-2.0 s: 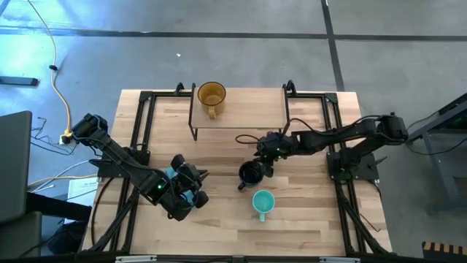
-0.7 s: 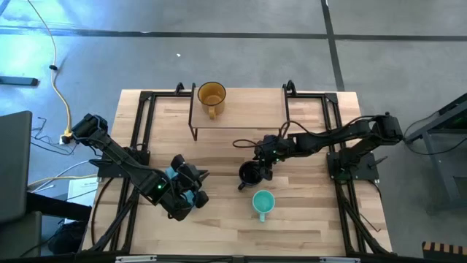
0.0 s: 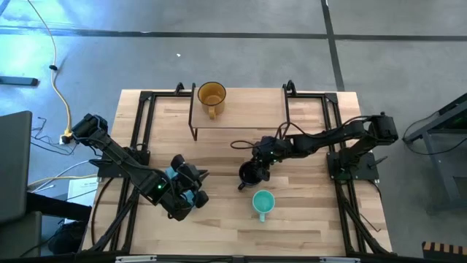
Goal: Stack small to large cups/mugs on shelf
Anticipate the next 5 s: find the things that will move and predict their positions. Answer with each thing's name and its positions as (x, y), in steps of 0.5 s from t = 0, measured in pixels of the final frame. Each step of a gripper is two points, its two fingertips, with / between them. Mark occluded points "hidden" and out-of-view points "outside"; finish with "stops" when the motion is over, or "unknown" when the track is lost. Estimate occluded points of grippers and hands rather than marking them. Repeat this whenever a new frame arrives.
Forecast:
black mug: (250, 175) (251, 174) (248, 161) (252, 149) (254, 132) (253, 118) (249, 109) (244, 106) stops
robot's left gripper: (208, 171)/(209, 173) (208, 171)/(209, 173) (207, 171)/(208, 172) (207, 171)/(208, 172) (207, 171)/(208, 172) (210, 173)/(211, 175) (204, 163)/(205, 165) (198, 150)/(199, 152) stops
robot's right gripper: (249, 165)/(250, 161) (250, 161)/(250, 161) (246, 149)/(246, 149) (249, 139)/(249, 139) (255, 114)/(255, 114) (252, 106)/(252, 106) (243, 96)/(243, 96) (242, 94)/(242, 94) (242, 94)/(242, 94) (240, 95)/(240, 95) (239, 93)/(239, 92)

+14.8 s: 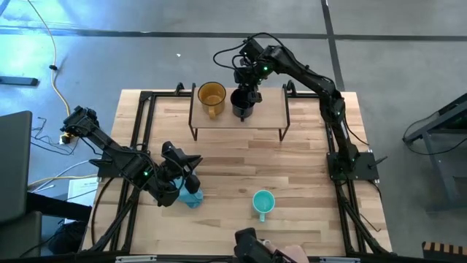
robot's left gripper: (201, 156)/(203, 158) (201, 156)/(203, 158) (201, 157)/(203, 158) (201, 157)/(203, 159) (201, 157)/(203, 159) (202, 157)/(203, 159) (202, 157)/(203, 159) (204, 157)/(205, 159) (205, 154)/(206, 156) (202, 168)/(203, 170) (201, 170)/(201, 173)
robot's right gripper: (240, 92)/(239, 89) (239, 93)/(238, 90) (239, 93)/(239, 89) (239, 93)/(238, 90) (240, 92)/(239, 89) (243, 92)/(242, 88) (258, 99)/(257, 95) (279, 107)/(277, 103) (306, 117)/(303, 112) (330, 133)/(326, 127) (310, 148)/(306, 142)

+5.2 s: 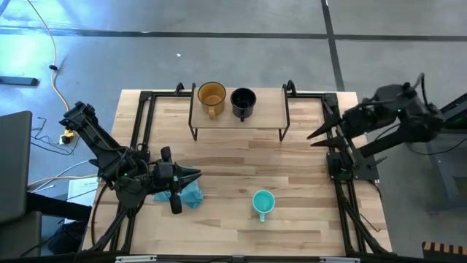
robot's right gripper: (311, 145)/(308, 139) (293, 162)/(291, 157) (279, 175)/(279, 171) (266, 194)/(265, 190) (268, 196)/(267, 191) (268, 192)/(268, 188) (262, 193)/(261, 189) stops

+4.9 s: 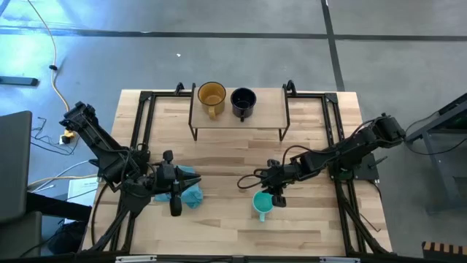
turquoise mug: (263, 203) (264, 203) (265, 198) (267, 192) (269, 186) (271, 169) (272, 154) (274, 140) (274, 127) (274, 113) (274, 107)
robot's right gripper: (262, 193)/(262, 189) (262, 192)/(262, 192) (261, 191)/(261, 190) (262, 185)/(262, 185) (267, 173)/(267, 173) (269, 157)/(269, 157) (272, 141)/(272, 141) (273, 128)/(273, 128) (273, 113)/(273, 113) (272, 99)/(272, 99) (271, 95)/(271, 95)

